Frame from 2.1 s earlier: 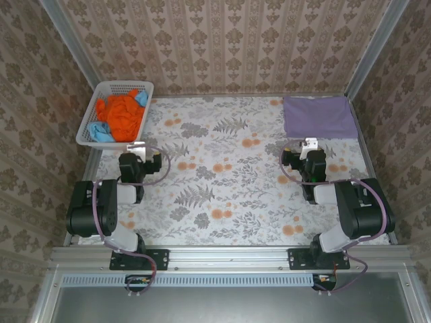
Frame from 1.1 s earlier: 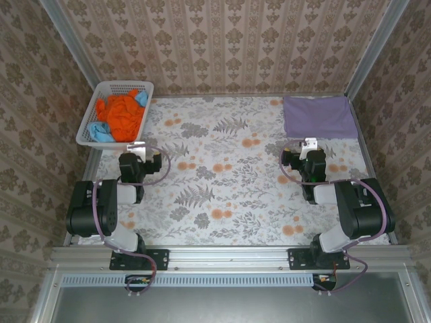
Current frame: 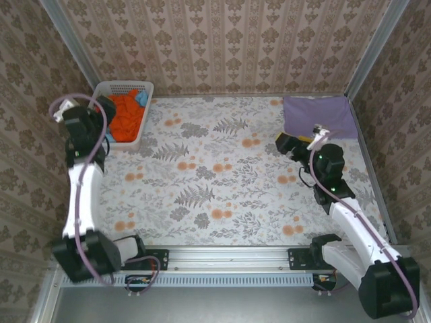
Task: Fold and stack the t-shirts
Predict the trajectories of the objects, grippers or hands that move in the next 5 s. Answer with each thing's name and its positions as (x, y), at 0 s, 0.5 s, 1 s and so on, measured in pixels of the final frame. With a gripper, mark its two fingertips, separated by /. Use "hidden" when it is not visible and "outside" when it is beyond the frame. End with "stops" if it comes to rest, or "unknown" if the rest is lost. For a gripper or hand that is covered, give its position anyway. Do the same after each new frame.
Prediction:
orange t-shirt: (122, 116) (122, 116) (122, 116) (123, 109) (153, 96) (199, 120) (222, 183) (226, 192) stops
robot's left gripper: (89, 122)/(104, 101) (112, 117)/(126, 104) (117, 117)/(127, 111) (119, 109)/(119, 109) (125, 23)/(125, 23) (180, 74)/(200, 71) (176, 142)/(197, 139) (215, 187)/(231, 194) (210, 195)/(226, 204) (214, 193)/(227, 200) (222, 194)/(224, 195)
robot's right gripper: (279, 133)/(297, 137) (227, 178)/(245, 172) (222, 181)/(240, 173) (222, 178)/(240, 170) (231, 173)/(251, 166) (255, 160)/(277, 159) (263, 161)/(281, 165) (279, 193)/(294, 199) (284, 193)/(294, 200) (282, 198)/(290, 203) (284, 199)/(290, 203)

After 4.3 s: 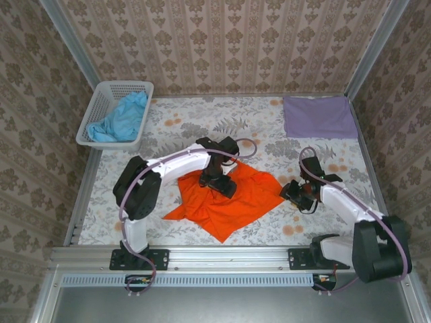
orange t-shirt: (226, 192) (226, 192) (226, 192) (226, 192) (225, 192) (225, 192) (234, 168) (224, 136) (206, 132) (221, 155) (213, 170)
robot's left gripper: (212, 188)/(227, 196) (218, 194)/(225, 198) (222, 194)/(222, 194) (221, 183)/(221, 183) (219, 178)/(219, 178) (218, 178)/(218, 178) (206, 139)/(206, 139) (147, 85)/(148, 85) (108, 57)/(110, 57) (162, 61)/(178, 54) (161, 114)/(181, 108)
robot's right gripper: (283, 197)/(291, 203) (284, 199)/(290, 203) (284, 191)/(290, 195) (284, 187)/(290, 191) (285, 192)/(292, 197) (287, 194)/(288, 194) (284, 150)/(284, 150) (313, 95)/(313, 95) (333, 74)/(334, 74) (294, 90)/(296, 91) (302, 98)/(319, 105)

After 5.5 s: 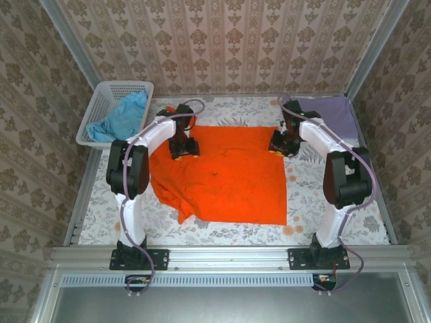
orange t-shirt: (215, 170) (216, 165) (217, 161) (216, 160) (216, 159) (214, 160) (212, 162) (211, 163) (211, 162) (211, 162) (216, 160)
robot's left gripper: (182, 158)/(194, 157) (190, 152)/(201, 149) (198, 137)/(214, 131) (165, 138)/(182, 129) (147, 175)/(153, 169) (153, 184)/(155, 182) (144, 185)/(144, 185) (127, 176)/(139, 167) (157, 165)/(168, 160) (175, 146)/(185, 142) (184, 138)/(193, 134)
robot's right gripper: (272, 151)/(277, 153) (267, 144)/(272, 146) (266, 121)/(279, 126) (277, 125)/(292, 130) (267, 183)/(274, 186) (268, 186)/(277, 190) (276, 187)/(282, 190) (277, 186)/(282, 190) (278, 183)/(284, 187) (274, 141)/(278, 144) (269, 131)/(272, 132)

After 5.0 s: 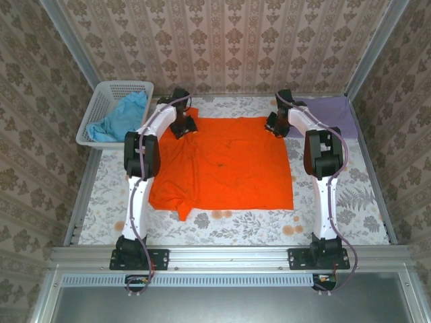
robot's left gripper: (184, 137)/(193, 134) (189, 130)/(204, 122) (164, 134)/(180, 126) (166, 203)/(174, 195) (174, 200)/(177, 196) (162, 195)/(162, 194) (158, 198)/(164, 193) (158, 202)/(165, 195) (154, 198)/(160, 192) (153, 197)/(159, 191) (151, 193)/(157, 187)
robot's right gripper: (270, 131)/(272, 132) (269, 116)/(278, 122) (284, 119)/(298, 128) (278, 188)/(288, 194) (277, 191)/(286, 196) (282, 194)/(290, 199) (282, 190)/(290, 197) (224, 187)/(235, 189) (181, 209)/(188, 206) (180, 213)/(189, 207) (186, 211)/(186, 211)

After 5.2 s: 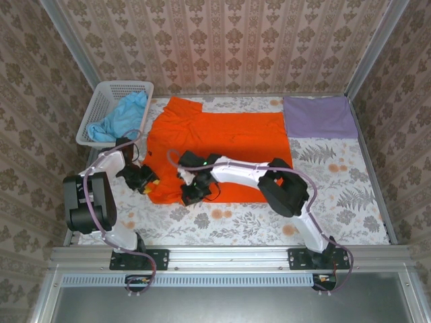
robot's left gripper: (151, 190)/(157, 184) (149, 184)/(157, 178) (166, 192)/(179, 186) (170, 191)/(181, 187) (173, 176)/(177, 174) (167, 172)/(177, 165) (169, 181)/(169, 181) (169, 188)/(176, 184) (172, 185)/(177, 182) (174, 183)/(176, 182) (174, 179)/(174, 179)
robot's right gripper: (187, 205)/(187, 204) (193, 177)/(193, 178) (198, 179)/(198, 179) (198, 180)/(198, 180) stops

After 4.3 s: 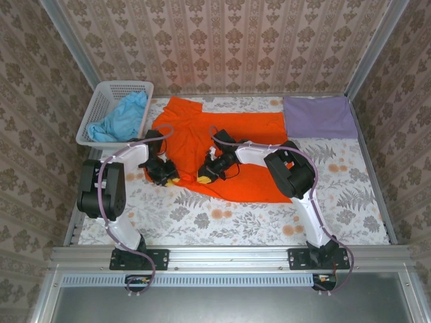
robot's left gripper: (174, 183)/(177, 181) (175, 180)/(175, 180) (172, 181)/(174, 180) (170, 183)/(176, 180) (168, 189)/(176, 186) (170, 190)/(175, 187) (172, 188)/(174, 187) (173, 186)/(173, 186) (167, 192)/(167, 192) (161, 221)/(161, 221) (158, 224)/(158, 224)
robot's right gripper: (198, 180)/(200, 181) (198, 180)/(200, 181) (201, 181)/(203, 182) (201, 181)/(203, 182) (201, 181)/(203, 182) (201, 181)/(203, 182) (201, 181)/(202, 182) (201, 181)/(203, 182) (204, 187)/(206, 188) (224, 194)/(231, 197) (289, 188)/(297, 197)

